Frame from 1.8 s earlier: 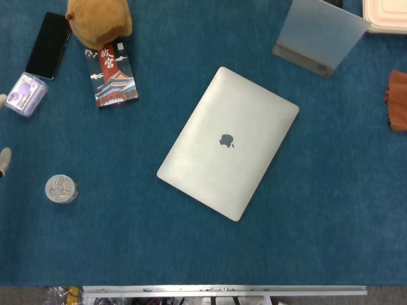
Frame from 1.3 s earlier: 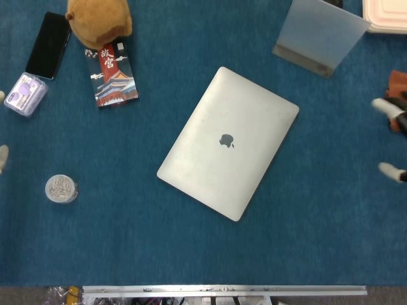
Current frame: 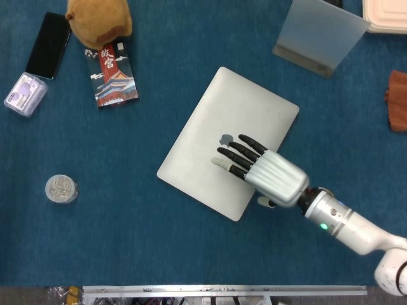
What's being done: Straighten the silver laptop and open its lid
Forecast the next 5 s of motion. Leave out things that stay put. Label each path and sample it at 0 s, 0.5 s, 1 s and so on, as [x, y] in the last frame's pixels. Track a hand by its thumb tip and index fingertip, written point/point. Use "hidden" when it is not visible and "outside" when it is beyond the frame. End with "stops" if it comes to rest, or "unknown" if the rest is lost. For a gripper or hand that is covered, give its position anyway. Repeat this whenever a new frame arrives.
silver laptop: [228, 144] [228, 144] [228, 144] [219, 140] [209, 130] [202, 124] stops
right robot hand: [259, 200]/[213, 160] [256, 201]/[210, 163] [252, 201]/[206, 164] [232, 196]/[190, 163] [213, 188]/[170, 154] [198, 183]/[157, 147] [201, 153]/[165, 118] [205, 114]/[175, 82] [201, 89]/[175, 61] [208, 78]/[185, 50] [212, 74]/[192, 46]

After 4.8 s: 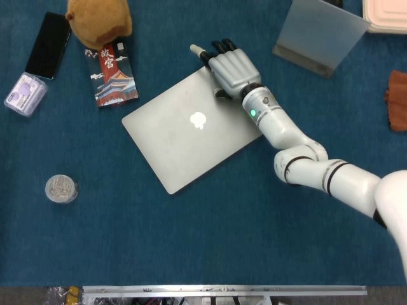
silver laptop: [200, 123] [200, 123] [201, 124] [201, 135] [208, 161] stops
right robot hand: [212, 75]/[191, 47] [212, 72]/[192, 44] [214, 74]/[194, 47] [221, 87]/[199, 61] [238, 105]/[215, 78] [234, 123]/[210, 84] [205, 179]/[173, 126] [187, 213]/[146, 169] [178, 223]/[134, 184] [172, 219]/[129, 183] [168, 217]/[127, 181]

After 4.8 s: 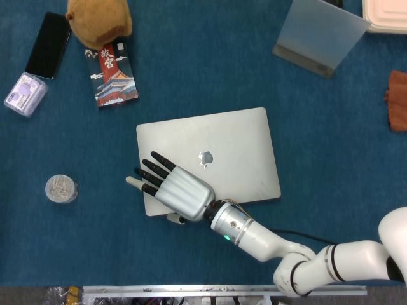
silver laptop: [208, 161] [208, 161] [211, 155] [213, 151] [213, 151] [213, 151] [212, 148] [208, 140] [203, 130] [202, 127] [202, 124]
right robot hand: [168, 216]/[127, 179] [168, 218]/[126, 183] [174, 209]/[134, 172] [185, 201]/[146, 162] [210, 203]/[173, 162] [218, 199]/[182, 159] [216, 195]/[183, 159] [207, 184]/[176, 157] [202, 171]/[169, 142] [201, 163]/[167, 131] [200, 155]/[165, 121]

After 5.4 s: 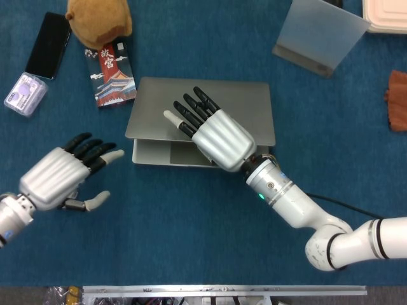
silver laptop: [202, 123] [202, 123] [202, 123] [202, 123] [202, 123] [202, 115] [203, 99] stops
left robot hand: [108, 193]/[123, 152] [131, 195]/[145, 158] [146, 198]/[161, 164] [148, 199]/[163, 168] [148, 200]/[163, 170] [148, 200]/[162, 169] [147, 199]/[161, 168] [137, 190]/[151, 155] [94, 161]/[100, 114] [32, 141]/[28, 87] [5, 147]/[0, 95]
right robot hand: [198, 147]/[165, 113] [199, 142]/[165, 108] [200, 140]/[166, 105] [203, 126]/[172, 90] [208, 111]/[179, 71] [225, 73]/[200, 29] [237, 44]/[218, 3] [244, 39]/[225, 0] [283, 56]/[266, 5] [368, 88]/[362, 32] [406, 119]/[406, 60]

